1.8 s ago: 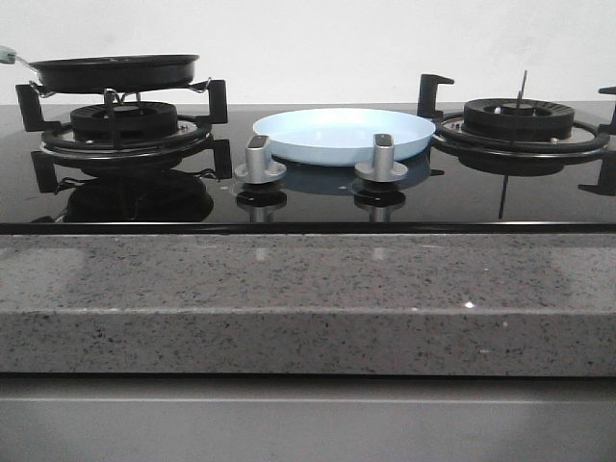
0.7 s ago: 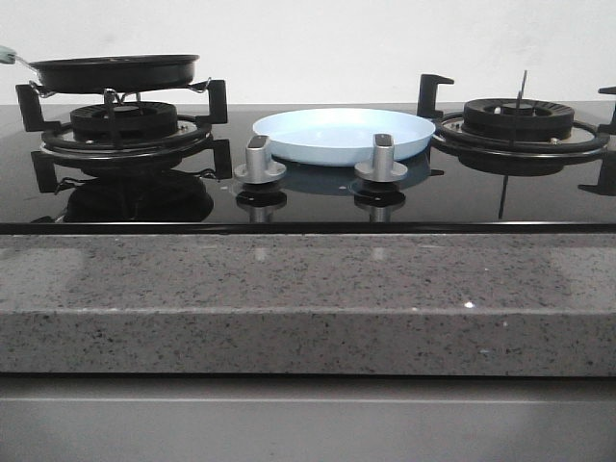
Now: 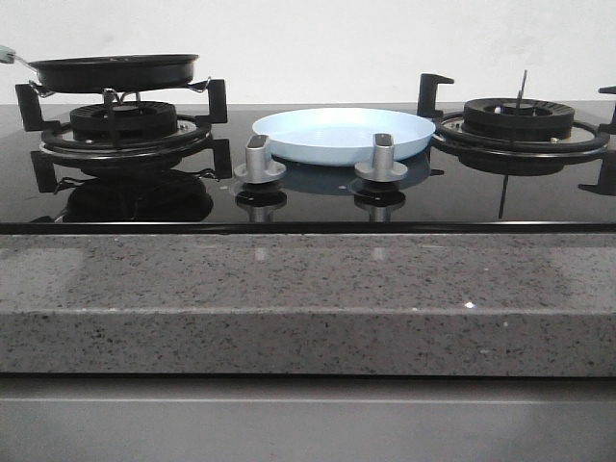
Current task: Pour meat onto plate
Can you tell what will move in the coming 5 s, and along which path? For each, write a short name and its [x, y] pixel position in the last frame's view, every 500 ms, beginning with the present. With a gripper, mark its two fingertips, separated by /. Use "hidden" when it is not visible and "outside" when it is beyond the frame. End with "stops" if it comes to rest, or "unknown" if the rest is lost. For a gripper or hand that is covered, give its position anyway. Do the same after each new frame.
light blue plate: [344, 136] [344, 136] [344, 136] [344, 136] [344, 136] [344, 136] [344, 136] [344, 136] [344, 136] [339, 102] [332, 50]
robot's right gripper: outside outside outside outside outside outside/[601, 11] [410, 57]/[465, 73] [386, 101]/[427, 111] [389, 120]/[425, 127] [408, 123]/[410, 123] [408, 44]/[410, 44]

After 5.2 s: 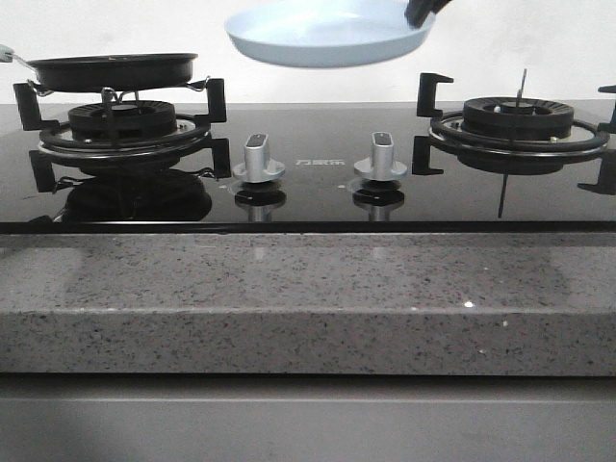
light blue plate: [329, 32] [324, 75] [318, 118] [316, 135] stops
robot's right gripper: [407, 14]/[410, 14] [402, 53]/[405, 54] [410, 104]/[412, 104] stops

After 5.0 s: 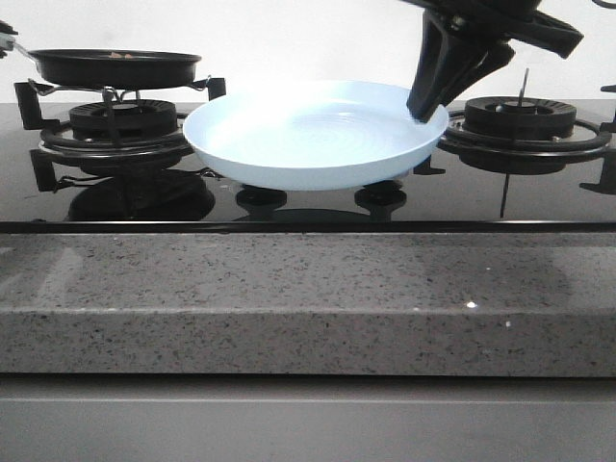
black frying pan: [115, 68] [136, 16] [204, 3] [247, 9] [272, 26] [275, 18] [259, 4] [215, 3] [133, 0] [109, 43] [112, 66]
brown meat slices: [120, 62] [107, 20] hidden [270, 20] [275, 41] [296, 98] [309, 137] stops

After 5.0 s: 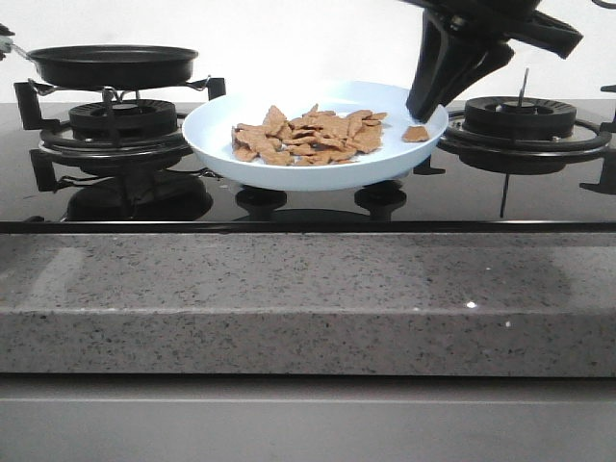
light blue plate: [316, 136] [316, 136] [316, 136] [316, 136] [316, 136] [316, 136] [316, 136] [316, 136] [312, 133] [318, 75] [319, 105]
brown meat slices: [309, 137] [309, 137] [309, 137] [309, 137] [309, 137] [309, 137] [309, 137] [309, 137] [306, 134] [313, 75] [315, 106]
robot's right gripper: [408, 103]/[411, 104] [408, 103]/[411, 104] [408, 103]/[411, 104] [408, 103]/[411, 104] [408, 103]/[411, 104] [408, 103]/[411, 104] [408, 103]/[411, 104] [408, 103]/[411, 104] [407, 102]/[409, 103] [405, 47]/[408, 48] [390, 97]/[392, 98]

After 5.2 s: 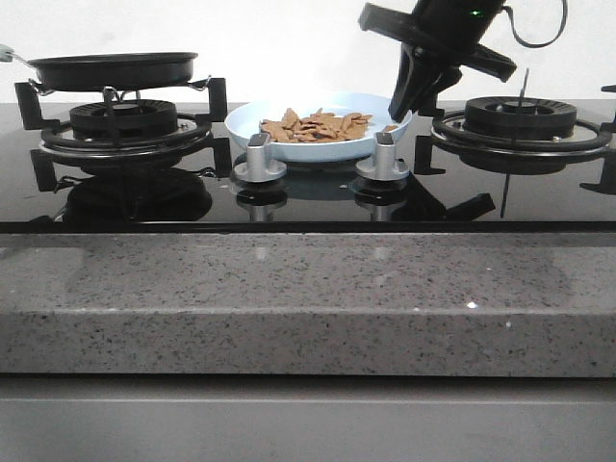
robot's right gripper: [390, 109]/[392, 109] [383, 103]/[404, 110] [423, 7]/[423, 7] outside outside outside outside stops

